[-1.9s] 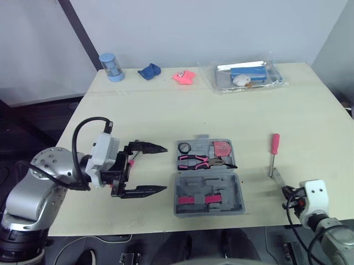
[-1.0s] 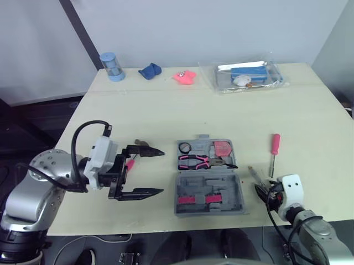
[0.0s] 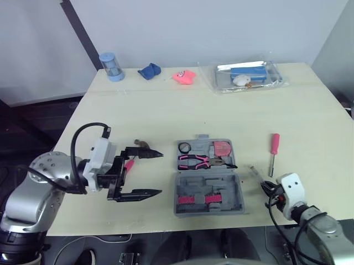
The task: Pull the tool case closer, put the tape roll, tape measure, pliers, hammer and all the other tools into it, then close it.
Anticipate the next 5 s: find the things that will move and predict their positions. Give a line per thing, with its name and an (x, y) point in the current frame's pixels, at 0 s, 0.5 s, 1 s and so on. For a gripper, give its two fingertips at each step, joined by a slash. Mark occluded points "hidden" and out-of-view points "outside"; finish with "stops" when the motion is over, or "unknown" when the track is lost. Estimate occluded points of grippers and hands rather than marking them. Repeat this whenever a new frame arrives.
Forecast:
clear tester screwdriver: (263, 181) (242, 172) (208, 177) (206, 178) (205, 178) (204, 177) (206, 177) (208, 175) (197, 172) (191, 172) (194, 175)
left gripper: (163, 155)/(162, 191) (155, 153)/(154, 186) (144, 157)/(140, 190) (138, 161)/(134, 194) (137, 162)/(133, 195) (137, 164)/(132, 197) (136, 165)/(131, 198) (136, 165)/(132, 199) (137, 163)/(133, 196) stops
right gripper: (261, 183)/(264, 181) (241, 175)/(243, 170) (210, 178)/(211, 174) (209, 180)/(209, 177) (208, 180)/(208, 176) (207, 180)/(207, 176) (208, 179)/(208, 175) (208, 176)/(209, 172) (196, 173)/(196, 169) (190, 174)/(190, 170) (193, 177)/(193, 173)

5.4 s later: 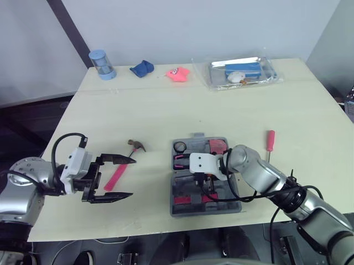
left gripper: (137, 162)/(133, 194) (137, 163)/(133, 195) (137, 163)/(134, 195) (137, 163)/(134, 194) (137, 162)/(134, 194) (138, 161)/(135, 193) (123, 155)/(130, 179) (88, 175)/(106, 187) (68, 195)/(90, 201) (75, 186)/(97, 192) (95, 167)/(116, 174)
right gripper: (195, 180)/(195, 176) (196, 180)/(196, 174) (193, 177)/(193, 173) (191, 175)/(191, 172) (192, 175)/(192, 173) (192, 176)/(192, 173) (213, 161)/(213, 158) (280, 166)/(282, 163) (311, 183)/(331, 178) (302, 178)/(325, 170) (282, 173)/(300, 158)

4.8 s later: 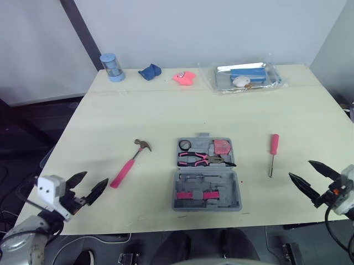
pink-handled hammer: (130, 163) (130, 163) (130, 163) (131, 163) (132, 162) (133, 162) (133, 163) (130, 170) (125, 181) (127, 182) (157, 177)
left gripper: (87, 172)/(108, 178) (107, 160)/(126, 167) (127, 149)/(144, 156) (132, 147)/(146, 152) (136, 145)/(148, 149) (142, 145)/(148, 147) (144, 147)/(147, 148) (145, 155)/(147, 157) (145, 167)/(146, 169) (151, 172)/(152, 175) (182, 175)/(182, 178)
right gripper: (289, 173)/(309, 161) (272, 174)/(287, 155) (256, 176)/(265, 149) (255, 176)/(263, 148) (254, 176)/(261, 148) (253, 177)/(259, 147) (251, 177)/(257, 147) (250, 178)/(255, 147) (248, 179)/(253, 148) (248, 181)/(252, 149) (256, 188)/(260, 156)

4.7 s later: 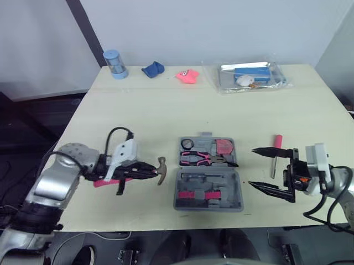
pink-handled hammer: (132, 177) (174, 177) (190, 178) (199, 180) (207, 182) (209, 185) stops
left gripper: (158, 171)/(158, 174) (198, 177)/(198, 181) (213, 181)/(213, 184) (221, 183)/(221, 187) (228, 184)/(228, 190) (226, 178)/(231, 198) (228, 180)/(228, 185) (216, 174)/(216, 177) (201, 176)/(201, 179) (194, 166)/(194, 168) (155, 169)/(162, 173)
right gripper: (248, 182)/(252, 150) (261, 191)/(265, 159) (266, 195)/(270, 163) (269, 197)/(273, 165) (271, 199)/(275, 167) (269, 198)/(274, 167) (269, 197)/(273, 166) (267, 196)/(272, 165) (267, 191)/(273, 162) (269, 183)/(279, 158) (288, 184)/(304, 168)

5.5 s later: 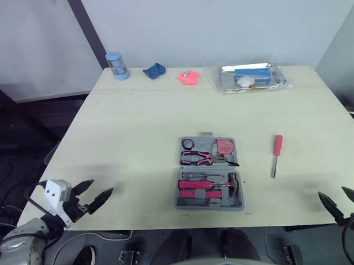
pink-handled screwdriver: (274, 153) (274, 153) (274, 153) (272, 152) (272, 151) (268, 152) (244, 167) (218, 185) (209, 196) (204, 201) (202, 203)
left gripper: (94, 180)/(113, 188) (110, 158)/(126, 171) (150, 140)/(157, 165) (168, 137)/(169, 167) (169, 137)/(169, 168) (166, 138)/(167, 169) (159, 148)/(157, 180) (151, 166)/(144, 200) (144, 178)/(136, 214) (140, 180)/(133, 217) (140, 180)/(133, 216)
right gripper: (319, 192)/(341, 187) (296, 163)/(320, 157) (275, 149)/(280, 148) (264, 149)/(277, 145) (268, 149)/(275, 148) (264, 153)/(269, 149) (240, 171)/(243, 163) (217, 188)/(218, 182) (209, 198)/(209, 193) (204, 202)/(204, 199) (203, 207)/(203, 199)

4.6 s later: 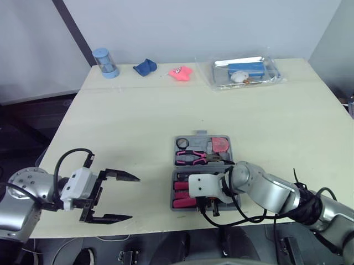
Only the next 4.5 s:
left gripper: (140, 180)/(132, 216) (140, 179)/(133, 216) (142, 179)/(134, 216) (147, 179)/(138, 217) (150, 176)/(145, 212) (156, 173)/(152, 199) (161, 171)/(160, 184) (167, 168)/(167, 169) (173, 167)/(172, 169) (178, 167)/(178, 168)
right gripper: (202, 203)/(202, 199) (204, 208)/(204, 199) (194, 199)/(192, 191) (195, 202)/(195, 198) (201, 192)/(201, 189) (212, 183)/(212, 181) (223, 176)/(224, 174) (235, 169)/(235, 167) (233, 169)/(233, 167) (231, 168)/(232, 166)

